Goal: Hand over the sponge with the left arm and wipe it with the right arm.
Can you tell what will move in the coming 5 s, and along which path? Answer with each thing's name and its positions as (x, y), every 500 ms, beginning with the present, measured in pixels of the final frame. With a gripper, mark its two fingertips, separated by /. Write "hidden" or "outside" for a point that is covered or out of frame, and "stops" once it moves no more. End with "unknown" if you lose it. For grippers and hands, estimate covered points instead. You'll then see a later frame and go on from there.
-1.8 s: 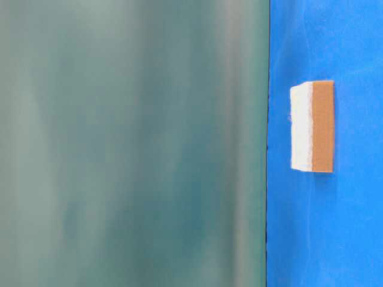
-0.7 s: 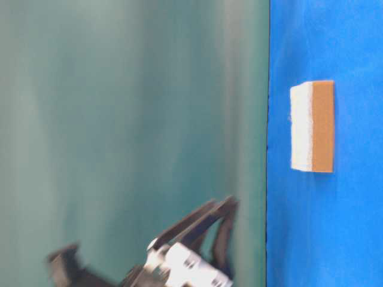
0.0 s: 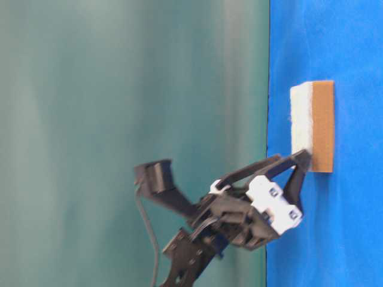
white and orange sponge: (312, 127) (312, 126) (293, 128) (262, 138) (261, 144) (268, 141) (267, 141) (267, 142) (279, 146) (282, 146) (302, 138)
left gripper: (309, 153)/(281, 155) (323, 146)/(300, 149) (310, 146)/(292, 148) (278, 159)/(265, 160) (282, 173)/(268, 171) (292, 175)/(274, 172) (289, 173)/(272, 171) (289, 173)/(272, 170) (290, 175)/(271, 171) (290, 174)/(264, 169) (252, 207)/(236, 196)
right gripper: outside outside outside outside outside (128, 9)/(121, 13) (186, 69)/(180, 75) (254, 108)/(236, 116) (292, 127)/(271, 130) (288, 126)/(277, 126) (305, 115)/(296, 116)

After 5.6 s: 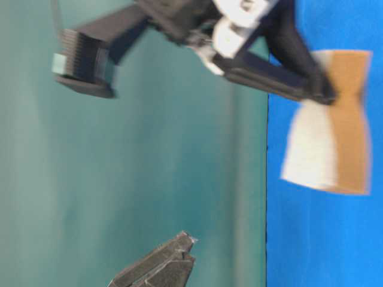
white and orange sponge: (333, 124) (373, 138) (374, 146) (351, 146) (376, 140) (382, 131) (352, 126) (358, 126) (382, 127) (369, 130) (361, 132)
right gripper: (333, 100)/(323, 102) (373, 116)/(369, 118) (374, 125)/(372, 127) (352, 129)/(346, 130) (377, 118)/(375, 120) (382, 112)/(381, 114) (354, 110)/(349, 111) (360, 109)/(354, 111) (382, 106)/(381, 109) (370, 111)/(365, 112) (364, 115)/(355, 116)

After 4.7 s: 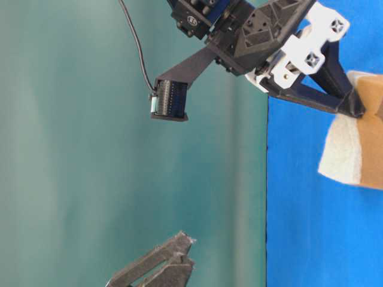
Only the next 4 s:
right gripper: (362, 114)/(354, 115) (364, 115)/(355, 116) (377, 116)/(347, 116) (317, 114)/(293, 114) (247, 108)/(230, 110) (200, 76)/(188, 80) (150, 29)/(144, 36) outside outside

